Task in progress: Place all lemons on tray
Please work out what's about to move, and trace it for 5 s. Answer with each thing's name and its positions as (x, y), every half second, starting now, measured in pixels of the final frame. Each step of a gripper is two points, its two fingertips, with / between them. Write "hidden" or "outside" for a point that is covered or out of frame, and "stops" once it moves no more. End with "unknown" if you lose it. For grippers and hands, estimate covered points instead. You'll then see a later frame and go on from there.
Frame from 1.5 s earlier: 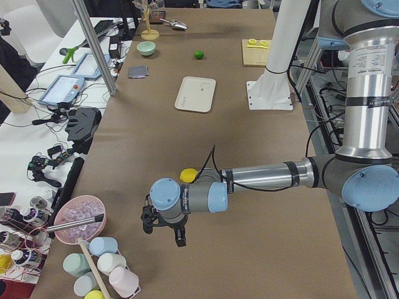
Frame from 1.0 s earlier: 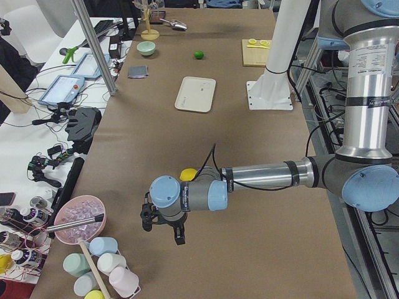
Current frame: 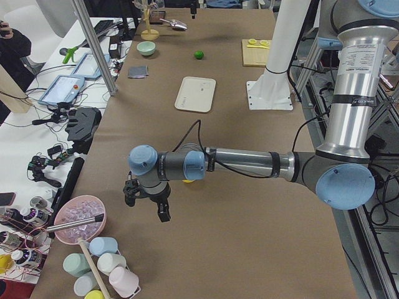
yellow lemon: (190, 175) (190, 175) (190, 175) (190, 175) (190, 175) (190, 175) (190, 175) (190, 173) (191, 171) (182, 160) (169, 141)
green lime: (199, 55) (199, 55) (199, 55) (199, 55) (199, 55) (199, 55) (199, 55) (197, 55) (194, 55) (193, 59) (194, 64)
robot's left gripper: (168, 218)/(167, 197) (166, 206)/(166, 186) (168, 182)/(167, 164) (174, 176)/(172, 159) (179, 179)/(177, 163) (183, 180)/(180, 164) (190, 183)/(187, 167) (191, 183)/(189, 170) (193, 179)/(191, 168) (185, 170)/(184, 158) (166, 148)/(165, 137)
robot's right gripper: (193, 19)/(194, 14) (192, 30)/(193, 24) (195, 43)/(196, 37) (198, 51)/(198, 44) (198, 54)/(199, 47) (198, 57)/(198, 50) (199, 58)/(199, 54) (198, 58)/(198, 54) (193, 57)/(193, 54) (194, 62)/(194, 60) (193, 74)/(193, 71)

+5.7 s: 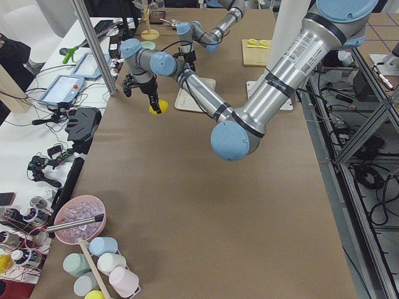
yellow lemon: (159, 107) (170, 100) (181, 92) (190, 88) (192, 95) (194, 98) stops
robot's left gripper: (160, 114)/(159, 104) (173, 101)/(171, 93) (187, 92)/(184, 85) (190, 94)/(187, 88) (193, 100)/(191, 93) (195, 103)/(193, 97) (194, 102)/(191, 92) (186, 101)/(183, 90) (177, 117)/(175, 106) (168, 152)/(167, 138) (161, 194)/(161, 176)
robot's right gripper: (195, 82)/(194, 78) (188, 74)/(188, 70) (184, 64)/(184, 60) (182, 56)/(182, 53) (194, 46)/(193, 44) (203, 38)/(202, 35) (201, 29)/(201, 26) (199, 20)/(201, 15) (200, 16)/(202, 10) (201, 13)/(203, 7) (201, 10)/(203, 4)

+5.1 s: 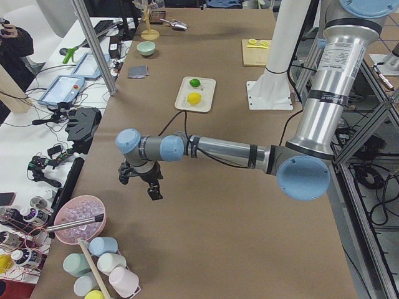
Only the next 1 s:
robot's left gripper: (161, 198)/(162, 180) (179, 220)/(178, 199) (188, 233)/(189, 209)

